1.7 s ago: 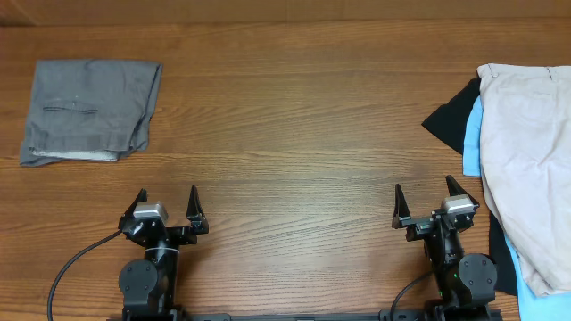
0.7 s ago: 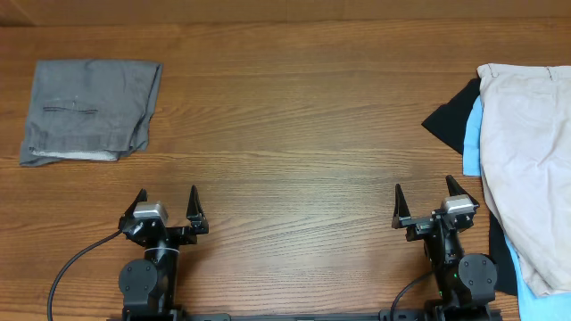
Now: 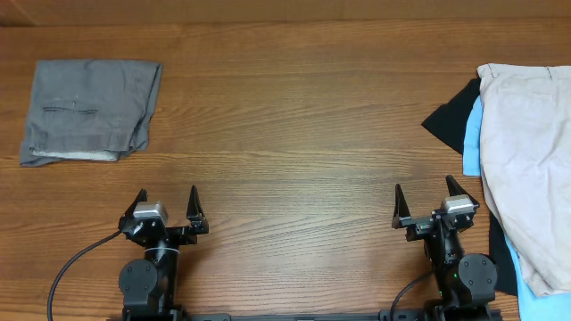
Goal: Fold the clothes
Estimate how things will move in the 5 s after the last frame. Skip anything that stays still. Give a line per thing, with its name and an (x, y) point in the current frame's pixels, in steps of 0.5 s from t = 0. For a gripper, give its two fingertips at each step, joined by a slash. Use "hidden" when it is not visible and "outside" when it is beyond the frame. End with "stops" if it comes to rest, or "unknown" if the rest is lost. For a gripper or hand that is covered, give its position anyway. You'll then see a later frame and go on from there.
robot's right gripper: (398, 186)/(446, 177) (398, 186)/(446, 177) (393, 189)/(438, 181) (436, 181)/(491, 173) (443, 78)/(505, 82) (474, 52)/(524, 57) (472, 77)/(510, 74) (466, 85)/(501, 76) (480, 84)/(512, 78) (477, 56)/(519, 52) (485, 66)/(521, 63)

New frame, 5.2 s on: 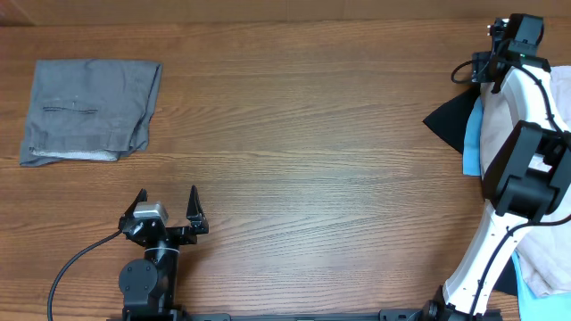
beige shorts: (534, 174) (534, 174) (534, 174) (534, 174) (534, 174) (534, 174) (534, 174) (534, 174) (509, 168) (402, 151) (334, 160)
robot's right gripper: (483, 66)/(519, 64) (476, 81)/(510, 76) (463, 91)/(504, 85) (446, 95)/(487, 90) (478, 54)/(516, 57) (466, 70)/(500, 68) (483, 72)/(489, 72) (491, 59)/(492, 59) (466, 42)/(466, 42) (305, 65)/(305, 65) (201, 122)/(201, 121)

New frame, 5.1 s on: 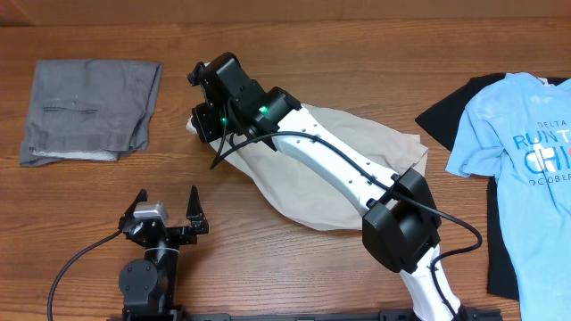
beige shorts: (323, 163) (302, 161) (302, 161) (301, 158) (301, 153) stops
robot's right gripper: (196, 122)/(197, 122) (244, 115)/(265, 114) (371, 133)/(371, 133) (381, 162)/(382, 162) (380, 136)/(380, 136) (376, 130)/(386, 133) (412, 104)/(429, 112) (411, 122)/(423, 131) (397, 127)/(408, 136) (396, 115)/(403, 120) (403, 111)/(407, 113)

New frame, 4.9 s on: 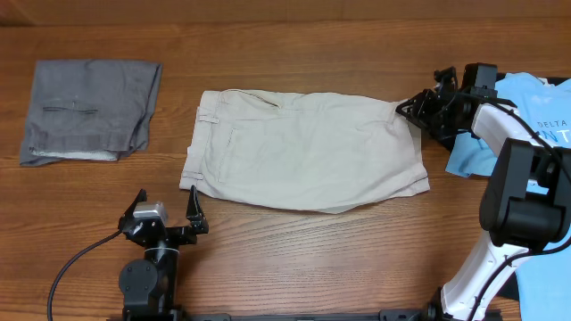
robot's left gripper: (146, 192)/(192, 187) (146, 192)/(192, 187) (146, 192)/(192, 187) (151, 189)/(197, 187) (140, 160)/(194, 163) (159, 78)/(203, 78) (194, 96)/(225, 101) (202, 95)/(224, 99) (212, 95)/(217, 96) (235, 108)/(246, 112) (223, 118)/(241, 126)
robot's right gripper: (398, 109)/(402, 112) (422, 112)/(425, 113) (429, 86)/(443, 95) (420, 106)/(440, 119) (414, 118)/(434, 130) (413, 119)/(434, 132) stops

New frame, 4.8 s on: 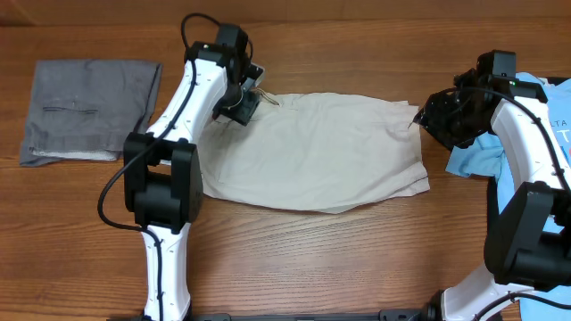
robot's left gripper: (228, 111)/(247, 120) (225, 118)/(231, 120) (224, 99)/(230, 100) (226, 99)/(232, 101) (238, 108)/(241, 108) (260, 135)/(264, 136) (259, 133)/(265, 134) (254, 112)/(272, 117) (265, 121)/(283, 127) (274, 138)/(290, 143) (288, 144)/(306, 152)
robot's right gripper: (414, 120)/(437, 133) (413, 120)/(438, 133) (410, 108)/(435, 117) (395, 109)/(415, 119) stops

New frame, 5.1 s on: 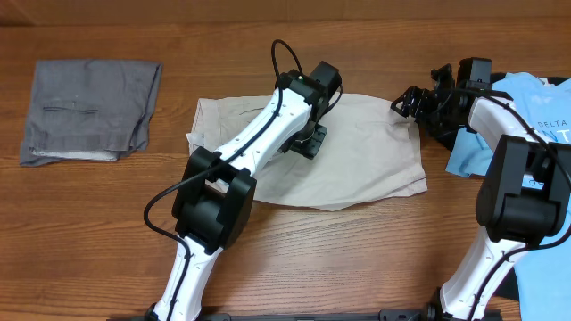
beige shorts: (308, 150) (318, 152) (322, 152) stops
robot's left gripper: (288, 145)/(306, 153) (299, 160)/(316, 167) (306, 160)/(324, 169) (298, 156)/(318, 167) (290, 127)/(311, 142) (285, 123)/(304, 139) (295, 136)/(311, 148) (278, 141)/(296, 153) (273, 139)/(290, 150) stops
robot's right gripper: (392, 106)/(414, 118) (392, 106)/(414, 118) (391, 108)/(414, 120) (390, 109)/(414, 122) (390, 109)/(414, 122) (390, 109)/(414, 122) (390, 108)/(414, 121) (390, 112)/(413, 122) (400, 90)/(424, 101) (399, 101)/(424, 115) (411, 100)/(432, 118)

